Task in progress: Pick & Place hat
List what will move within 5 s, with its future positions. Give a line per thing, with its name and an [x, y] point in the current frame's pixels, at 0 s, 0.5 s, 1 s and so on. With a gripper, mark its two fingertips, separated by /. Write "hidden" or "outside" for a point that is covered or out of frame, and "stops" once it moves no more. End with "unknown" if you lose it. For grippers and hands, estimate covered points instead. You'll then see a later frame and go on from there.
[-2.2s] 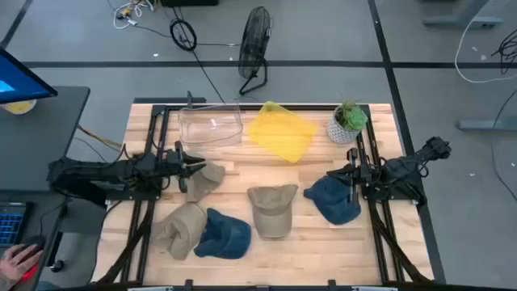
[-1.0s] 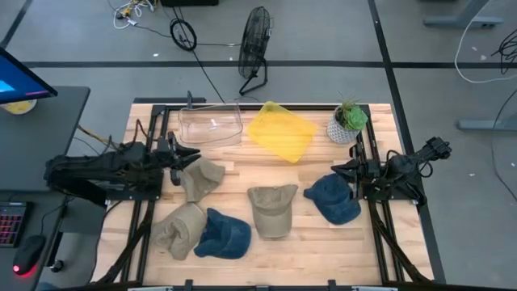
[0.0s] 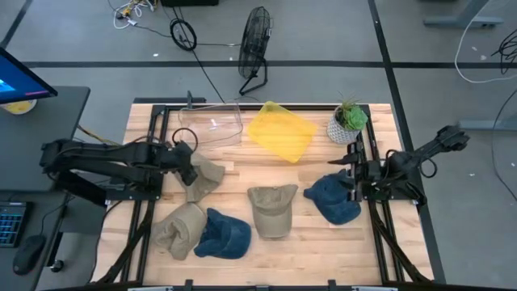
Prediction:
khaki cap: [203, 178] [203, 178] [204, 179] [214, 160] [217, 124] [208, 124] [205, 127] stops
robot's left gripper: [187, 159]/[194, 167] [186, 164]/[193, 170] [191, 171]/[191, 171] [200, 158]/[200, 158] [204, 120]/[205, 120] [195, 132]/[196, 132] [189, 134]/[193, 132] [211, 121]/[217, 123] [196, 179]/[199, 185] [183, 214]/[184, 220] [175, 225]/[177, 236]
robot's right gripper: [327, 176]/[327, 164] [321, 180]/[321, 169] [320, 182]/[320, 170] [320, 182]/[319, 171] [319, 182]/[319, 171] [319, 183]/[319, 171] [318, 184]/[318, 173] stops

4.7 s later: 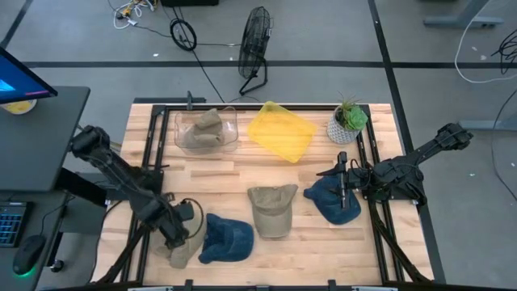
khaki cap: [179, 238] [180, 241] [183, 241] [188, 236] [194, 217] [206, 158] [208, 123] [207, 126] [206, 128] stops
robot's left gripper: [178, 221]/[180, 227] [172, 228]/[174, 239] [169, 228]/[170, 239] [180, 232]/[181, 234] [179, 209]/[180, 209] [191, 163]/[193, 164] [195, 132]/[197, 131] [197, 130]/[198, 129] [200, 132]/[203, 131] [194, 126]/[203, 125] [199, 122]/[200, 123]

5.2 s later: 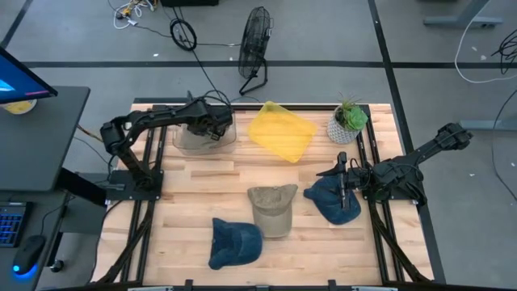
khaki cap: [204, 130] [201, 132] [201, 132] [201, 132] [201, 132] [201, 133] [200, 136] [200, 139] stops
clear plastic container: [204, 133] [201, 135] [201, 135] [201, 135] [201, 135] [201, 136] [201, 139] [200, 141] stops
robot's left gripper: [195, 128]/[195, 128] [199, 133]/[199, 134] [200, 121]/[205, 124] [199, 113]/[207, 120] [205, 122]/[207, 123] [197, 124]/[197, 124] [202, 131]/[202, 131] [200, 136]/[203, 139] [208, 129]/[213, 134] [232, 137]/[234, 143] [239, 156]/[241, 161]
robot's right gripper: [317, 186]/[316, 175] [317, 186]/[316, 175] [317, 186]/[316, 175] [317, 186]/[316, 176] [317, 187]/[316, 176] [317, 186]/[316, 176] [317, 186]/[316, 176] [317, 186]/[316, 175] [318, 184]/[317, 173] [308, 179]/[309, 169] [286, 198]/[285, 189]

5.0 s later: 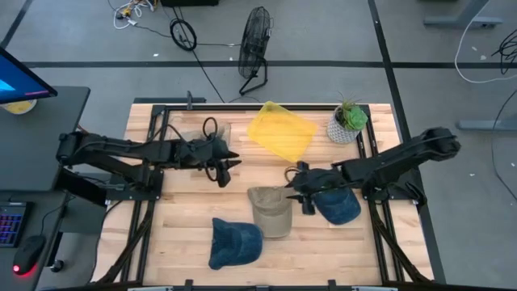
khaki cap: [272, 210] [271, 206] [261, 198] [254, 192] [252, 188] [249, 185] [244, 183] [228, 169] [209, 145] [204, 138] [204, 138]
robot's left gripper: [239, 156]/[241, 161] [240, 171]/[241, 176] [246, 177]/[247, 182] [254, 179]/[254, 185] [254, 177]/[254, 189] [252, 179]/[251, 188] [247, 184]/[247, 185] [225, 176]/[225, 176] [205, 149]/[205, 149] [204, 145]/[204, 145] [207, 143]/[206, 146]
robot's right gripper: [286, 198]/[285, 189] [277, 204]/[276, 196] [268, 197]/[267, 196] [261, 189]/[261, 189] [256, 183]/[256, 182] [253, 180]/[253, 179] [257, 186]/[257, 183] [262, 194]/[262, 186] [262, 193]/[262, 186] [261, 188]/[262, 180] [261, 186]/[262, 179]

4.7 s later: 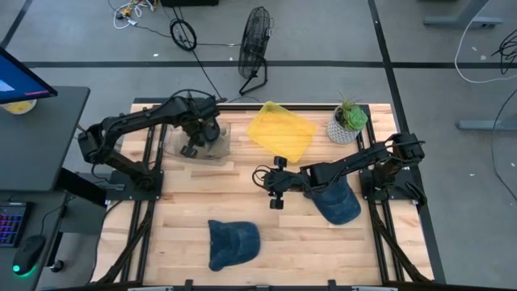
robot's left gripper: [206, 144]/[206, 145] [206, 141]/[205, 146] [213, 137]/[213, 146] [210, 134]/[213, 144] [210, 144]/[210, 146] [207, 152]/[207, 152] [200, 154]/[201, 157] [204, 148]/[204, 157] [224, 145]/[227, 155] [227, 144]/[230, 154] [229, 144]/[233, 153]
robot's right gripper: [261, 186]/[262, 179] [261, 186]/[262, 179] [261, 187]/[262, 179] [261, 187]/[262, 179] [261, 187]/[262, 179] [261, 187]/[262, 179] [261, 187]/[262, 179] [277, 185]/[277, 177] [328, 197]/[329, 189] [323, 201]/[324, 191] [319, 201]/[319, 196]

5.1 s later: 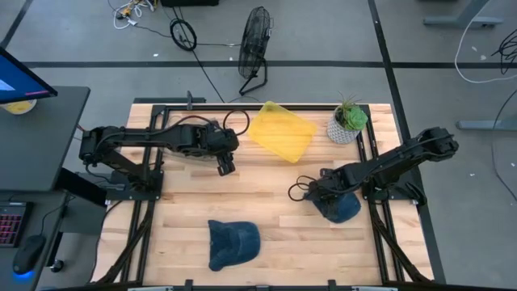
blue cap: [334, 198] [313, 150] [295, 123] [292, 122] [292, 131] [291, 138] stops
yellow plastic container: [282, 132] [282, 132] [282, 132] [283, 131] [289, 131] [290, 136] stops
robot's left gripper: [229, 144]/[233, 153] [229, 144]/[233, 153] [230, 143]/[233, 153] [231, 143]/[235, 152] [231, 143]/[234, 152] [231, 143]/[234, 152] [233, 142]/[236, 152] [234, 142]/[237, 152] [234, 142]/[238, 151] [237, 168]/[238, 178] [228, 223]/[225, 233]
robot's right gripper: [320, 199]/[320, 198] [305, 155]/[305, 155] [287, 125]/[287, 124] [286, 129]/[286, 128] [291, 142]/[291, 137] [291, 159]/[290, 151] [281, 146]/[281, 139] [283, 146]/[283, 146] [279, 147]/[279, 147] [269, 186]/[269, 185] [272, 192]/[270, 186]

